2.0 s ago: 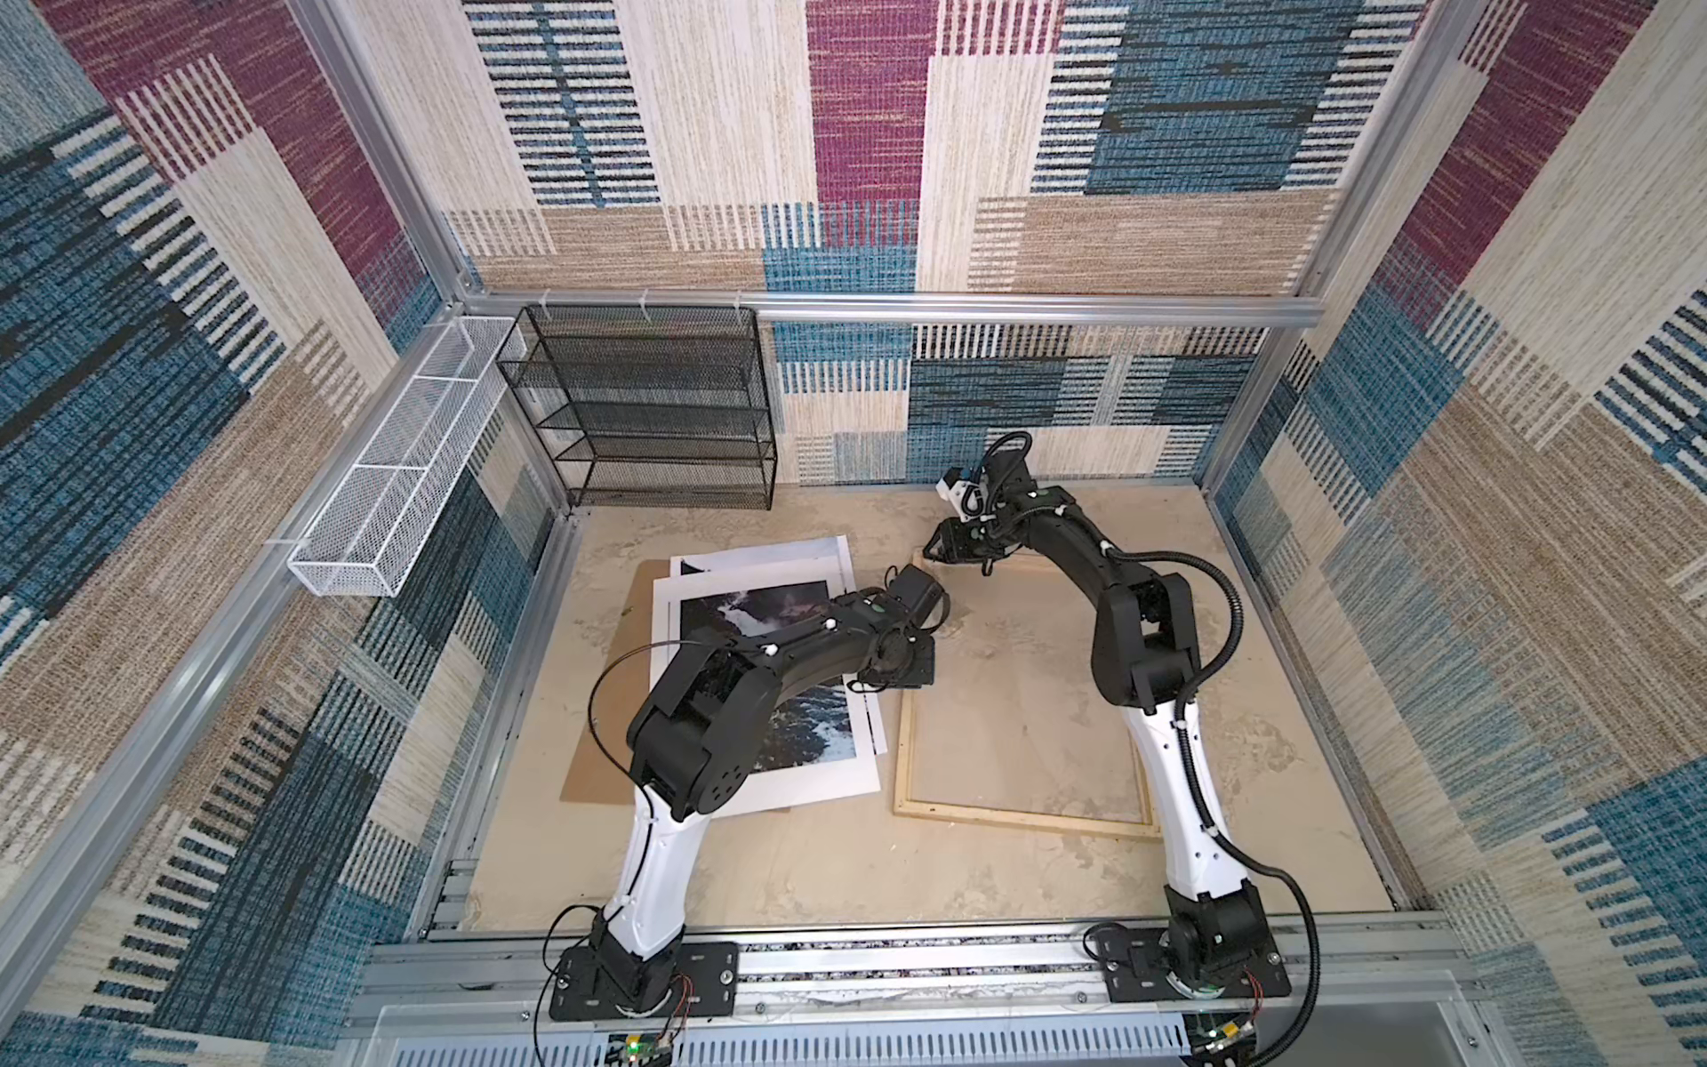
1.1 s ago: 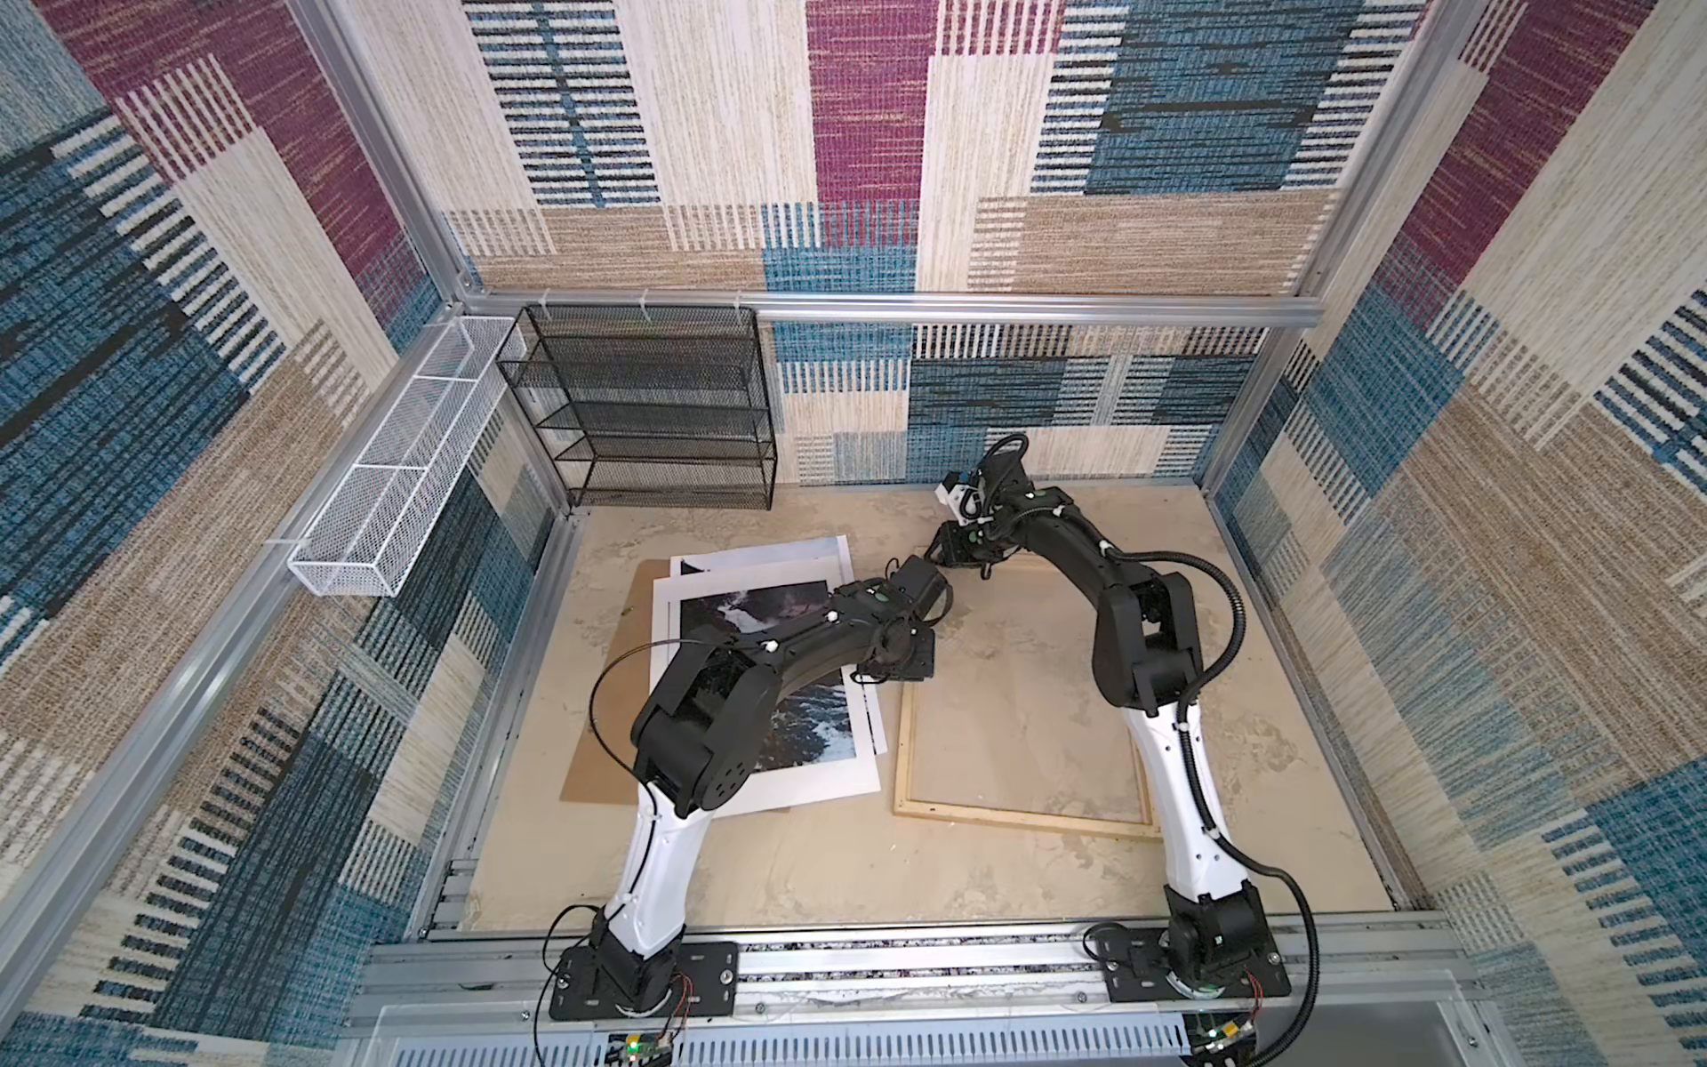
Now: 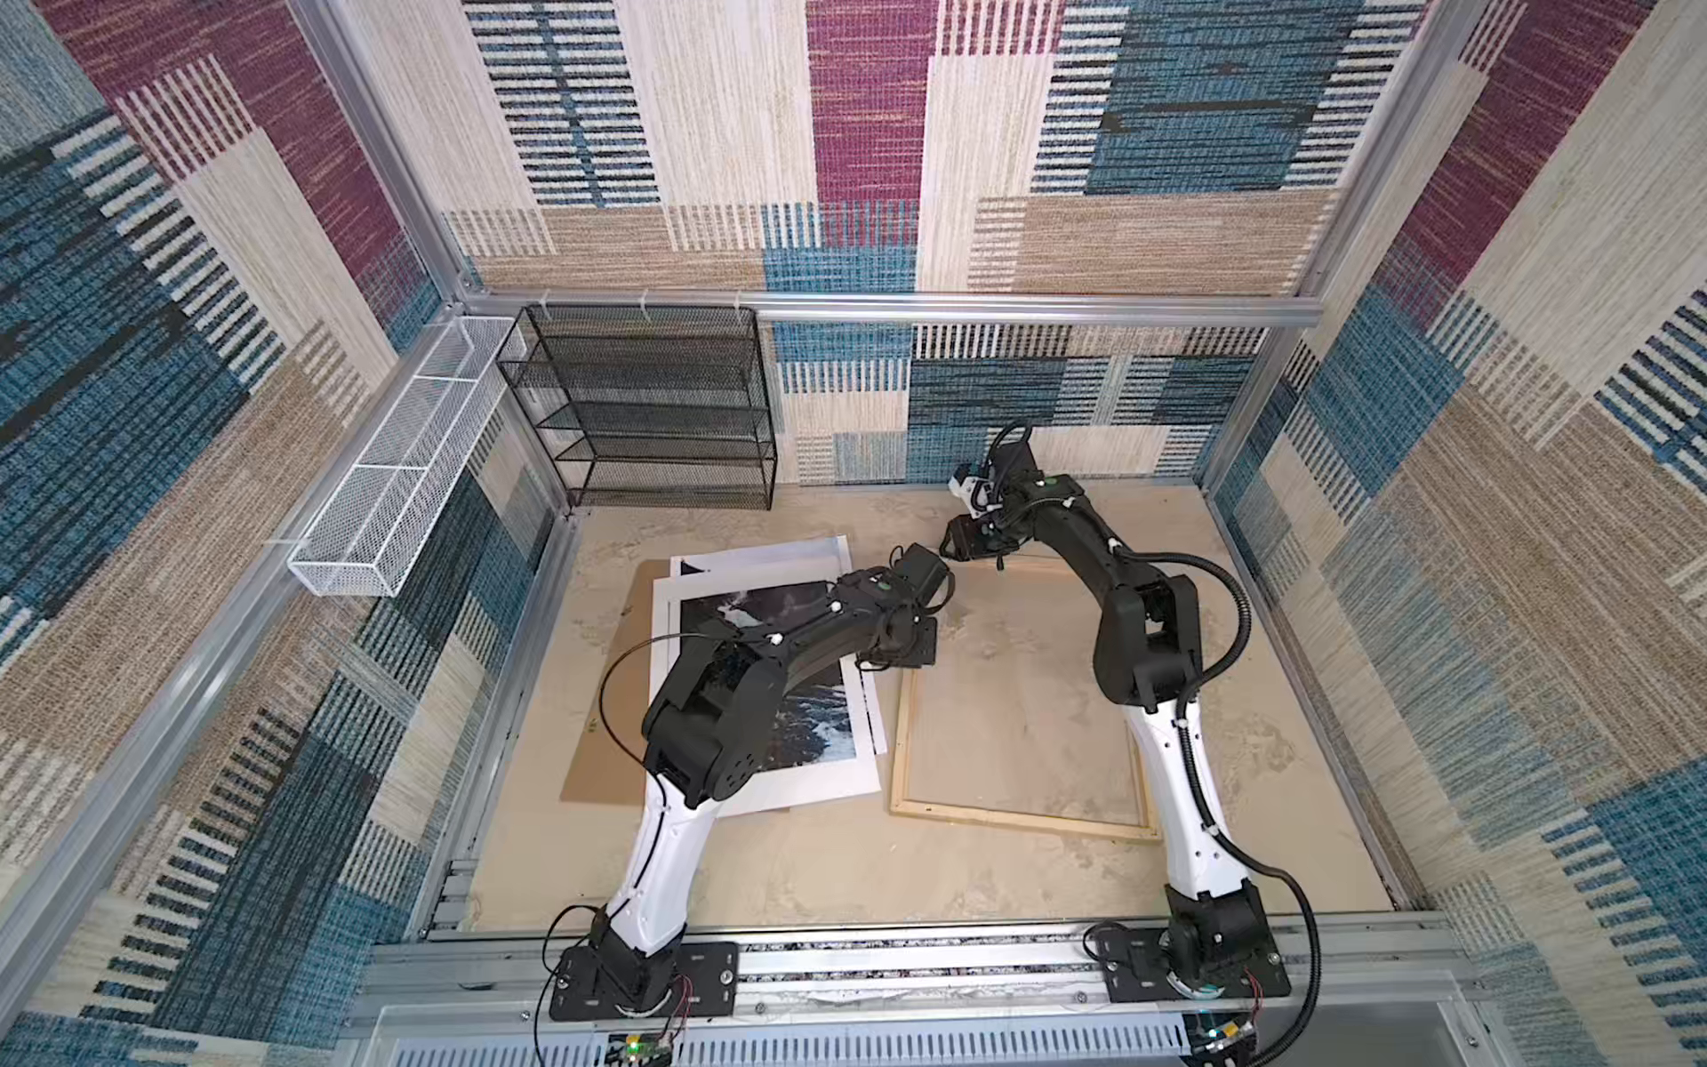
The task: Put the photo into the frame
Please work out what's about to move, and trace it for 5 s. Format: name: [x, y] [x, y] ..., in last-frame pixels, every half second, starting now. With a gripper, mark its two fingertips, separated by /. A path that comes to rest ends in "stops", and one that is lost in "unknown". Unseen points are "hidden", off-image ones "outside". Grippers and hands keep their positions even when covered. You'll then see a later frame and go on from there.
robot's right gripper: [941, 551]/[963, 549] [941, 556]/[961, 552] [938, 571]/[956, 568] [937, 574]/[951, 573] [927, 569]/[934, 570] [927, 567]/[927, 567] [944, 561]/[944, 561] [979, 554]/[980, 554] stops

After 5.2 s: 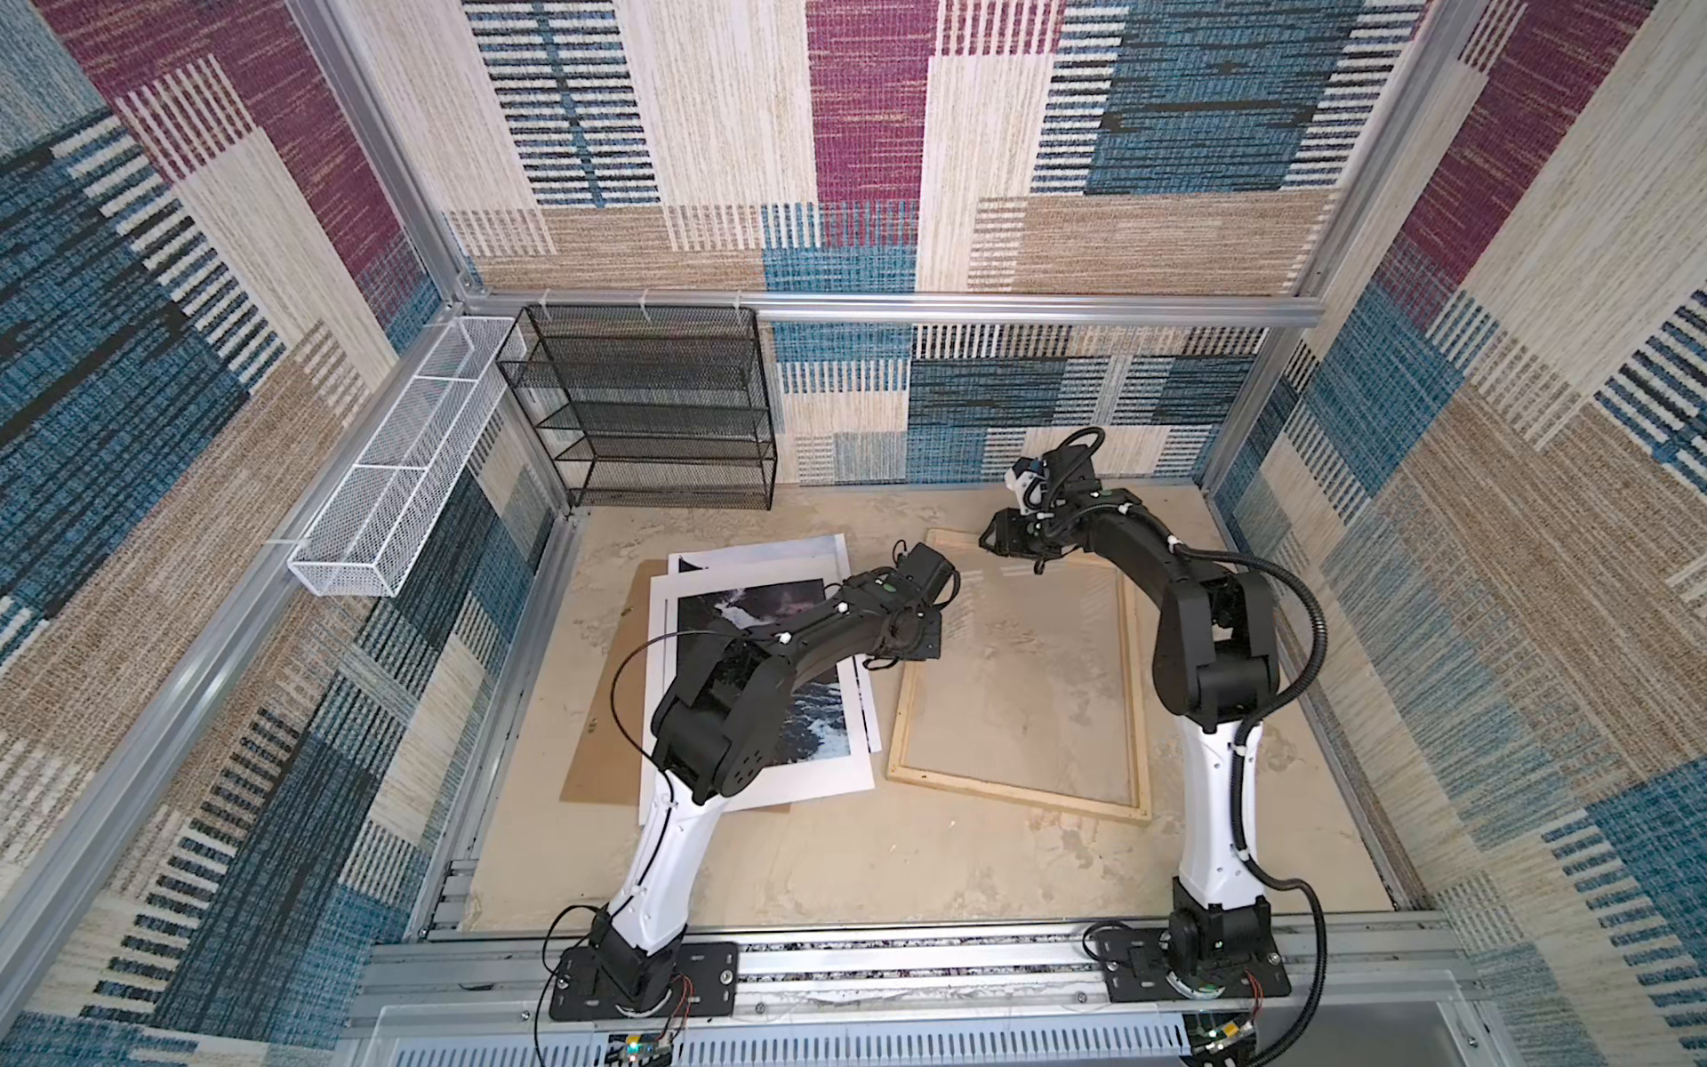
wooden picture frame: [1021, 664] [1010, 662] [1006, 662] [1015, 654] [1019, 641] [1009, 628] [963, 659] stops
white mat border: [752, 678] [752, 678] [752, 678] [752, 678] [752, 678] [752, 678] [715, 680] stops
robot's left gripper: [906, 646]/[915, 647] [889, 659]/[902, 658] [892, 661]/[900, 661] [898, 660]/[906, 659] [900, 659]/[916, 657] [899, 648]/[922, 645] [920, 601]/[944, 599] [893, 620]/[916, 619] [856, 641]/[880, 642] [849, 653]/[869, 654] [852, 653]/[869, 654]
robot's right gripper: [984, 541]/[1006, 544] [1060, 557]/[1093, 566] [1079, 567]/[1114, 579] [1080, 593]/[1108, 610] [1087, 552]/[1105, 566] [1087, 527]/[1098, 540] [1059, 498]/[1065, 504] [1057, 519]/[1067, 527] [1060, 583]/[1084, 597] [1070, 663]/[1103, 681] [1068, 694]/[1102, 712]

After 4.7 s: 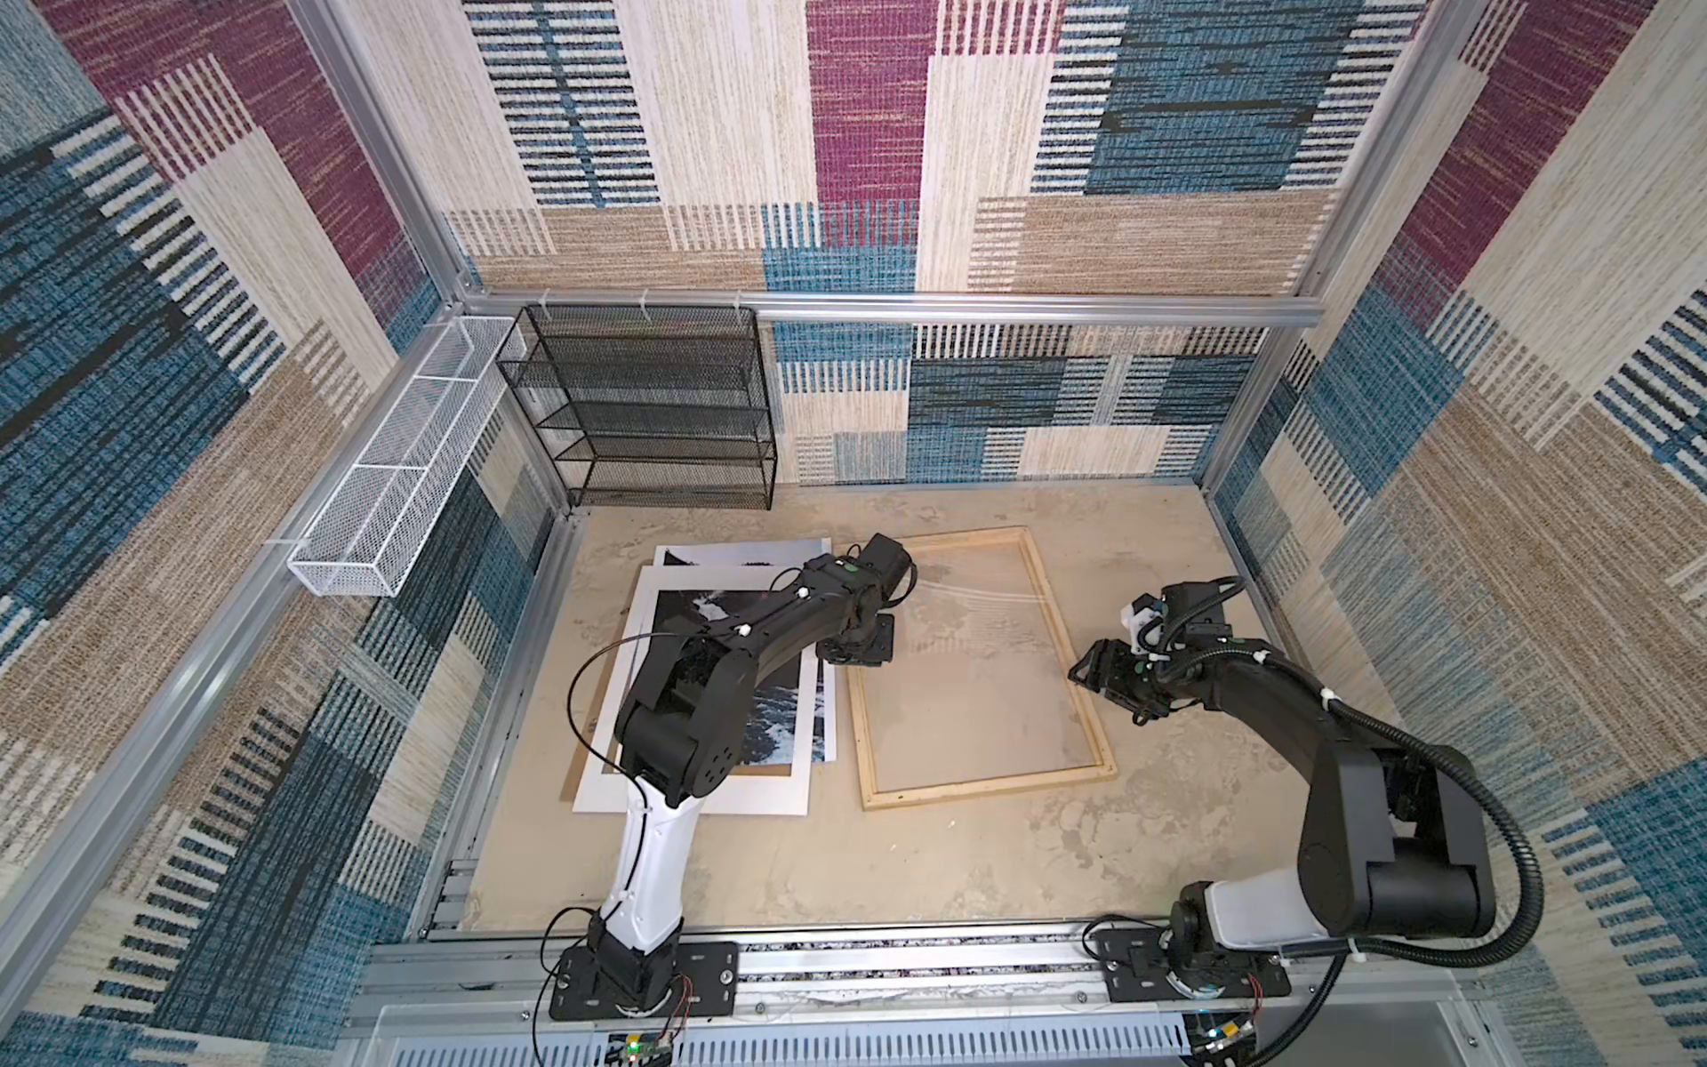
robot's left gripper: [851, 655]/[869, 656] [859, 639]/[874, 639] [861, 622]/[879, 623] [861, 640]/[881, 642] [867, 650]/[888, 652] [888, 653]/[909, 655] [908, 653]/[929, 654] [917, 653]/[938, 653] [918, 652]/[939, 653] [888, 637]/[914, 639] [844, 634]/[869, 637]
robot's right gripper: [1071, 675]/[1104, 692] [1067, 698]/[1101, 716] [1065, 696]/[1098, 716] [1064, 691]/[1097, 710] [1063, 690]/[1096, 709] [1058, 683]/[1089, 702] [1056, 683]/[1087, 702] [1056, 691]/[1087, 709] [1040, 691]/[1066, 711] [1052, 682]/[1084, 700] [1057, 633]/[1091, 649]

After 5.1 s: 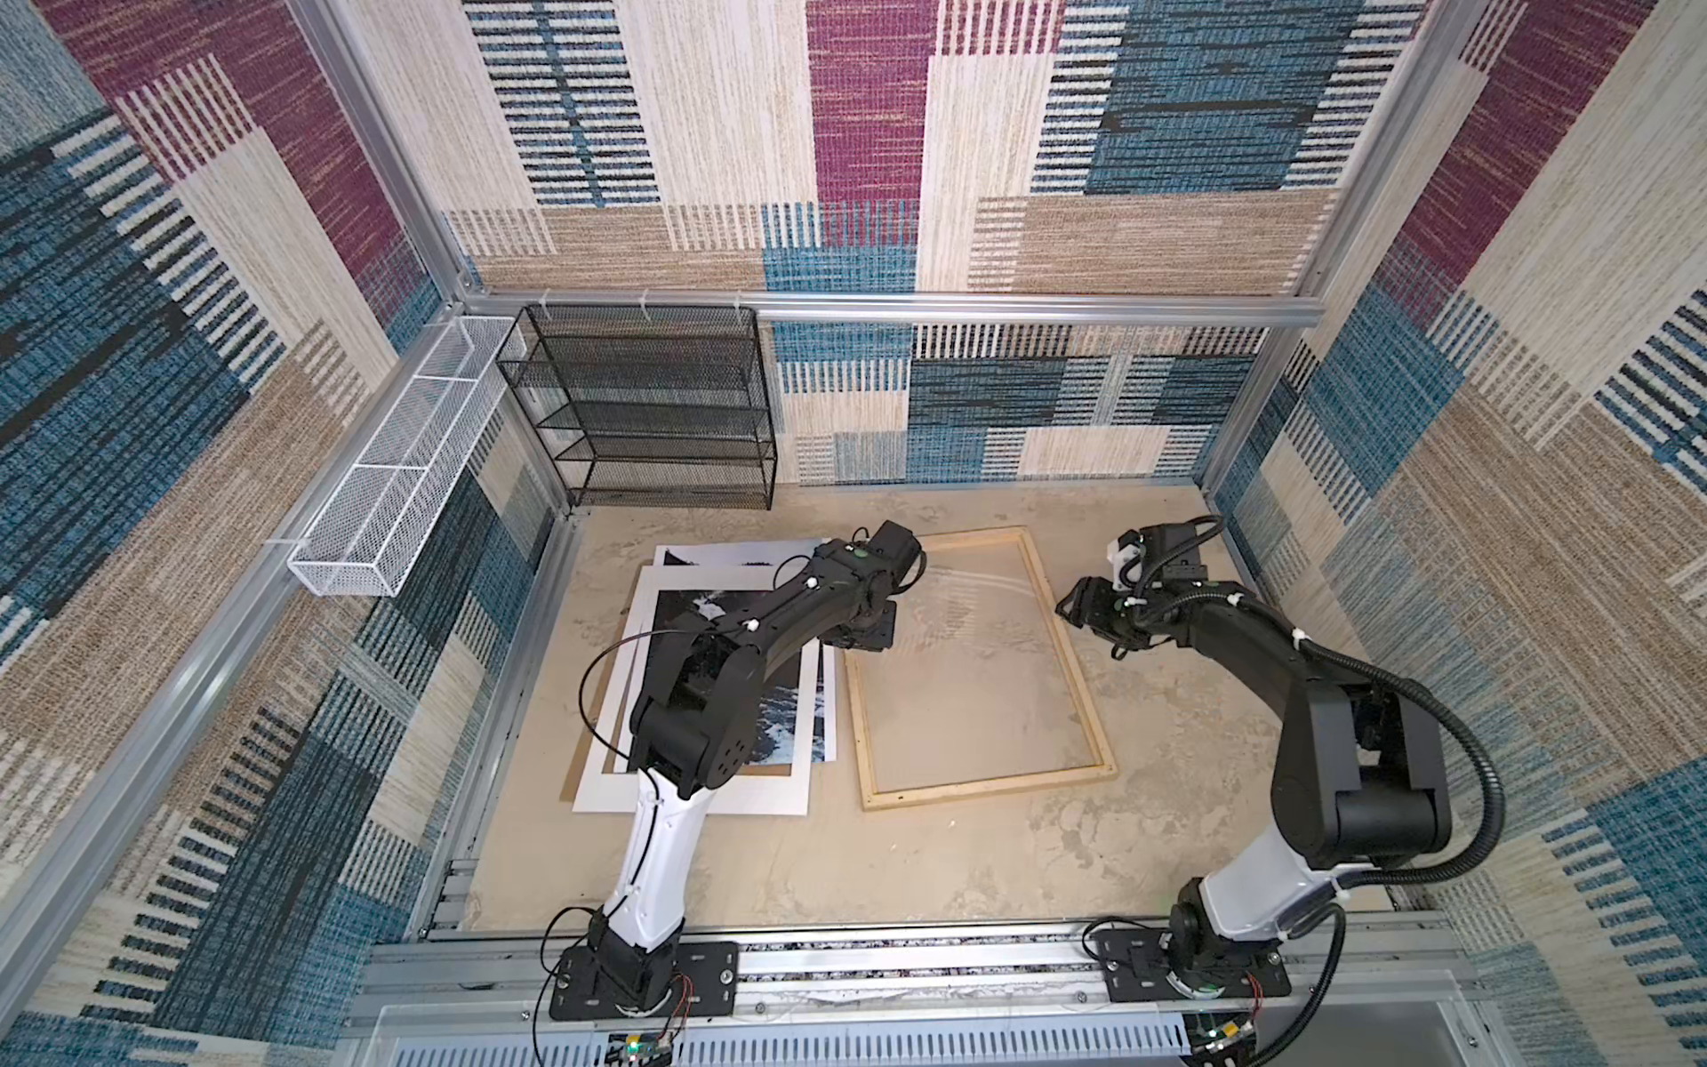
wooden picture frame: [960, 662] [960, 662] [960, 662] [960, 670] [974, 656] [987, 643] [995, 630] [996, 617] [975, 610] [954, 602] [928, 595]
robot's left gripper: [840, 635]/[864, 638] [816, 621]/[834, 621] [843, 637]/[855, 635] [851, 634]/[856, 634] [865, 624]/[872, 623] [876, 624]/[883, 622] [882, 629]/[902, 624] [906, 624]/[927, 621] [917, 596]/[938, 592] [924, 557]/[946, 554] [896, 554]/[922, 552]
robot's right gripper: [1058, 608]/[1090, 623] [1051, 538]/[1075, 546] [1033, 515]/[1051, 521] [1017, 530]/[1044, 538] [1056, 568]/[1088, 581] [1049, 557]/[1073, 571] [1049, 532]/[1064, 543] [1043, 499]/[1056, 507] [1034, 493]/[1047, 501] [997, 475]/[1005, 483] [963, 455]/[966, 459]

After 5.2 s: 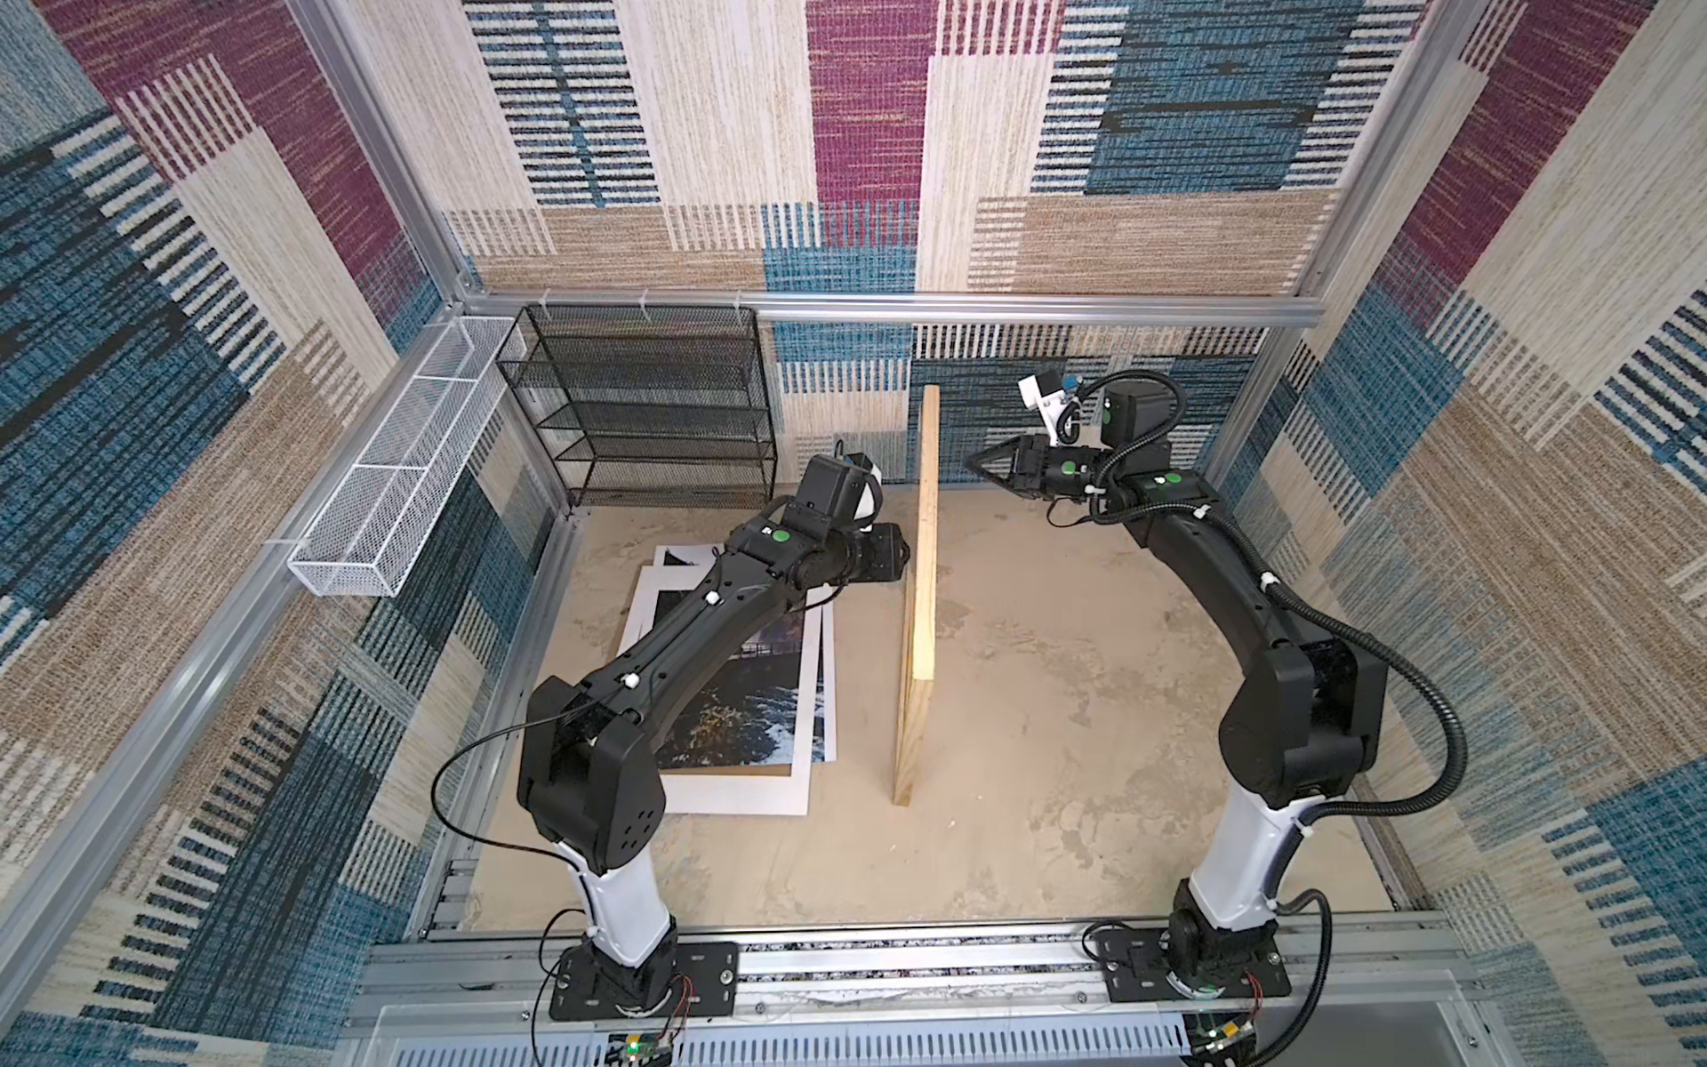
robot's right gripper: [966, 461]/[970, 464] [942, 474]/[954, 479] [914, 480]/[924, 482] [898, 485]/[907, 486] [895, 499]/[902, 502] [896, 495]/[901, 496] [883, 508]/[889, 509] stops

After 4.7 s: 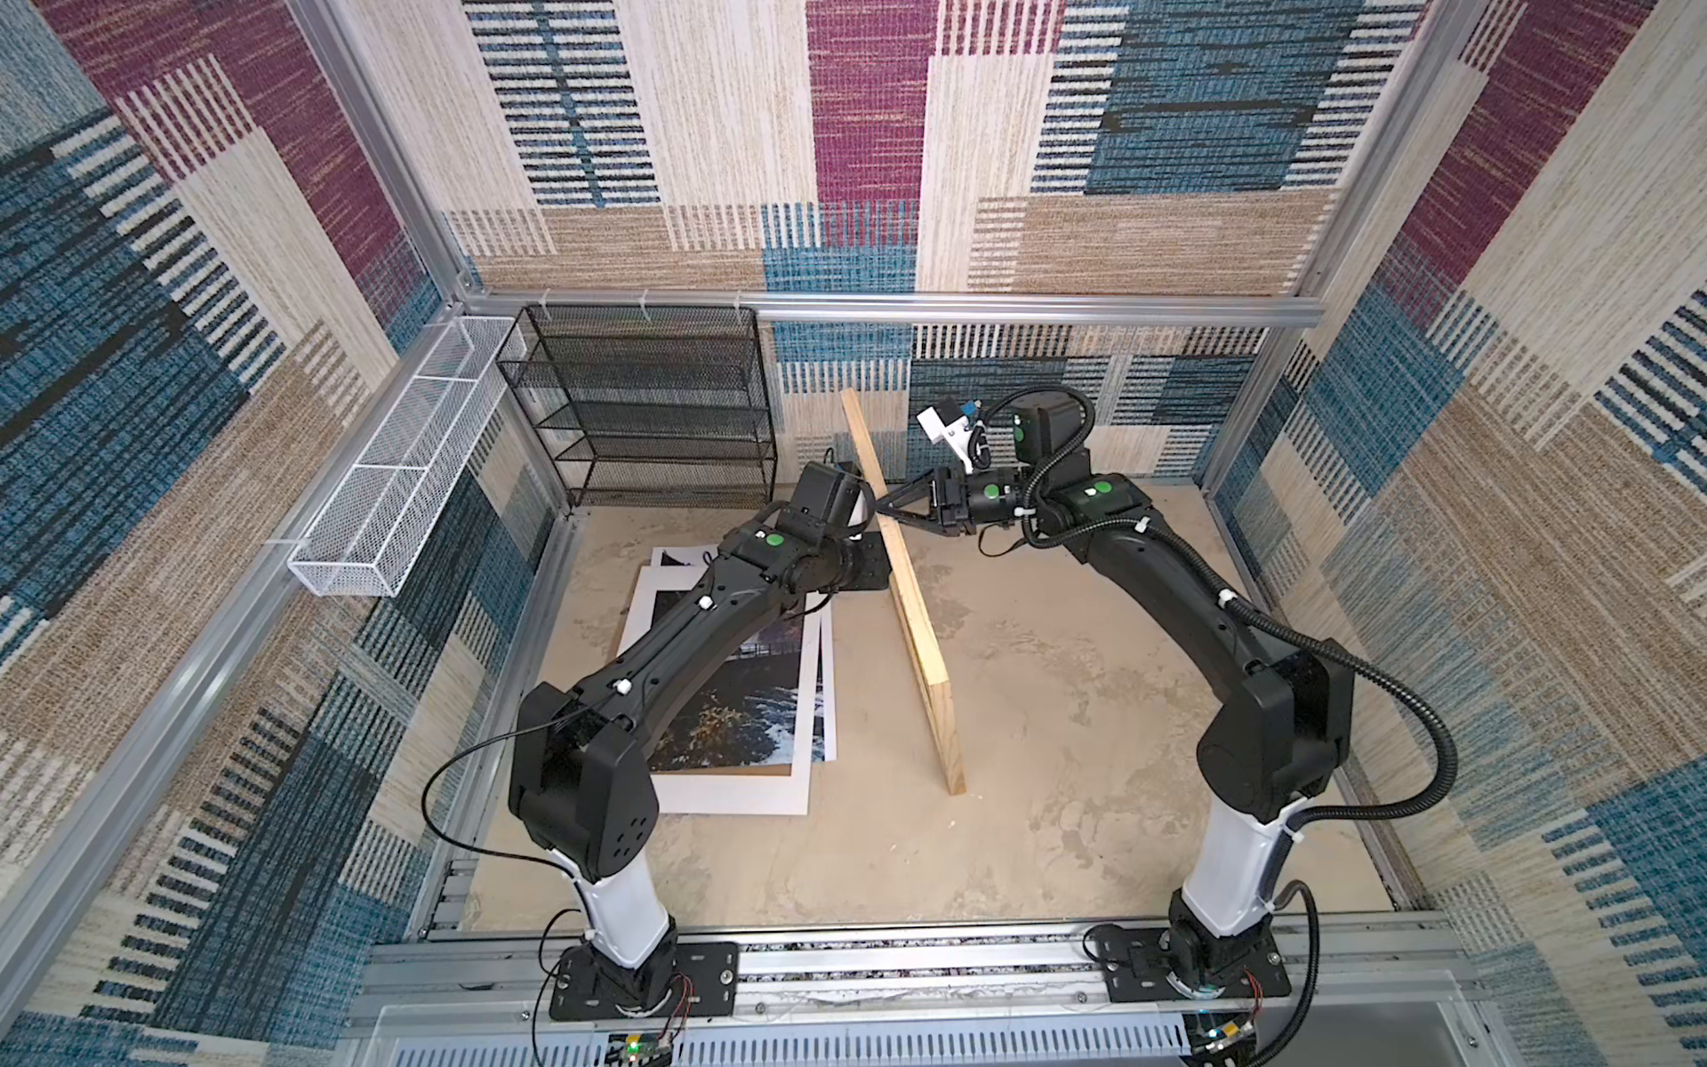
robot's left gripper: [865, 563]/[894, 562] [859, 564]/[889, 563] [857, 566]/[886, 565] [869, 562]/[898, 561] [861, 557]/[891, 556] [842, 544]/[874, 543] [842, 544]/[874, 543] [841, 550]/[873, 549] [842, 541]/[874, 541] [844, 523]/[876, 524] [848, 518]/[882, 519]
robot's right gripper: [877, 507]/[883, 512] [898, 496]/[903, 499] [936, 489]/[940, 492] [933, 486]/[939, 489] [926, 501]/[930, 503] [914, 510]/[918, 511] stops

